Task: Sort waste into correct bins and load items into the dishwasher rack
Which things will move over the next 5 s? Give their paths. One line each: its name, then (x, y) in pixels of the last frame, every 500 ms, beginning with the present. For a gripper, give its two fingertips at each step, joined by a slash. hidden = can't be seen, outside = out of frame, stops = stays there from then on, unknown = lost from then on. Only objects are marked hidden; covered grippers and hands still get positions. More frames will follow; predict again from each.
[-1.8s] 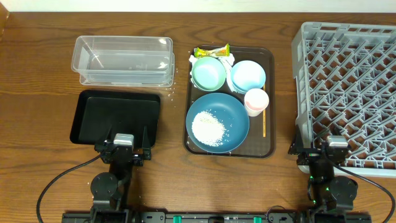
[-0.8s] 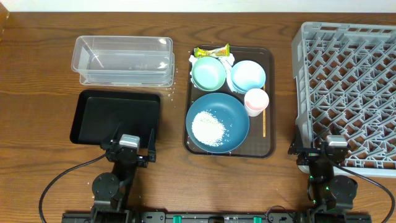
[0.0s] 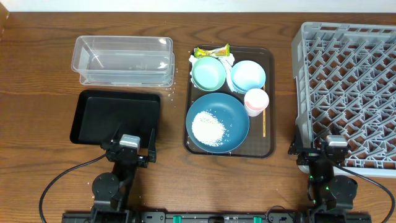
robot's left gripper: (122, 124)/(153, 130) (122, 124)/(153, 130) (123, 125)/(153, 130) (126, 129)/(155, 132) (121, 125)/(152, 126) (120, 132)/(151, 132) stops
robot's right gripper: (297, 126)/(331, 127) (297, 126)/(331, 127) (296, 126)/(329, 128) (300, 129)/(334, 131) (299, 127)/(334, 131) (297, 99)/(326, 98) (267, 67)/(290, 65) (255, 81)/(268, 81) (257, 78)/(268, 78) (261, 72)/(268, 72) (261, 75)/(267, 75)

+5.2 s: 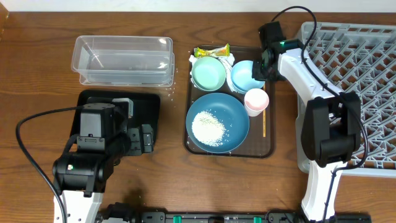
light blue bowl: (248, 76) (248, 76) (247, 75) (246, 68) hidden hidden hidden hidden (368, 71) hidden hidden
robot's right gripper: (262, 76)/(267, 76) (264, 77)/(266, 77) (264, 77)/(264, 77) (267, 62)/(267, 62) (354, 26)/(354, 26) outside outside (393, 76)/(393, 76) outside outside outside

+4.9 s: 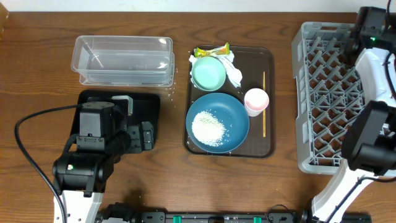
robot's right gripper: outside (383, 62)/(383, 62) (348, 67)/(348, 67) (347, 51)/(355, 52) (325, 62)/(325, 62) (351, 69)/(351, 69) (362, 78)/(362, 78) (377, 69)/(377, 69) (350, 63)/(350, 63) (352, 68)/(352, 68) (373, 72)/(373, 72)

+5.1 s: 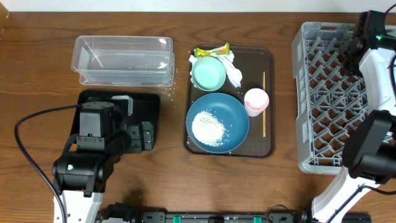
robot's left gripper: (121, 127)/(152, 127) (121, 128)/(152, 129) (121, 128)/(152, 129) (121, 128)/(152, 128) (122, 127)/(153, 127) (144, 98)/(174, 102) (193, 85)/(218, 95) (221, 88)/(245, 100) (229, 78)/(254, 88) (229, 86)/(251, 96) (236, 88)/(256, 97)
robot's right gripper: (374, 71)/(374, 71) (383, 68)/(383, 68) (341, 70)/(344, 72) (265, 73)/(272, 74) (267, 89)/(275, 90) (312, 89)/(328, 95) (319, 95)/(336, 102) stops

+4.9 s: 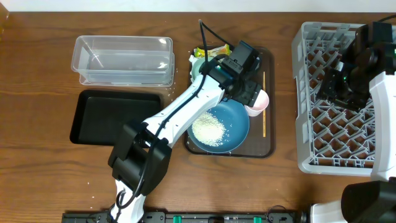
pink cup: (256, 102) (256, 102) (257, 103) (259, 107) (260, 106) (260, 109) (256, 104) (241, 81) (222, 51) (243, 64) (241, 66)
robot's left gripper: (236, 87)/(256, 96) (241, 96)/(256, 104) (242, 97)/(255, 104) (240, 101)/(252, 107) (244, 101)/(251, 104) (249, 103)/(253, 105) (251, 106)/(252, 107) (222, 63)/(222, 63) (207, 54)/(208, 54) (229, 67)/(229, 67) (229, 67)/(229, 67)
robot's right gripper: (318, 97)/(335, 103) (318, 97)/(335, 103) (318, 97)/(335, 104) (318, 98)/(335, 104) (318, 98)/(335, 104) (318, 98)/(335, 105) (318, 99)/(335, 105) (317, 86)/(338, 94) (277, 82)/(291, 78) (263, 78)/(271, 64) (259, 84)/(266, 71)

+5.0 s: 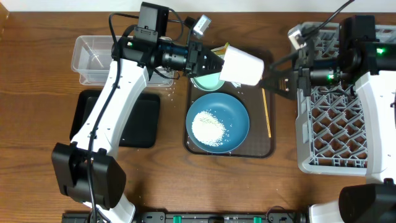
pink cup: (241, 66) (243, 67) (245, 68) (248, 70) (249, 71) (249, 71) (275, 79) (301, 87) hidden hidden hidden
robot's left gripper: (229, 67)/(229, 67) (229, 67)/(229, 67) (232, 69)/(232, 69) (235, 71)/(235, 71) (235, 71)/(235, 71) (235, 71)/(235, 71) (208, 86)/(223, 82) (137, 87)/(160, 86) (132, 86)/(156, 85) stops
robot's right gripper: (259, 84)/(266, 71) (256, 92)/(266, 76) (249, 87)/(252, 64) (246, 86)/(248, 67) (247, 87)/(249, 68) (247, 85)/(249, 71) (258, 89)/(270, 83) (333, 95)/(352, 103) outside outside outside

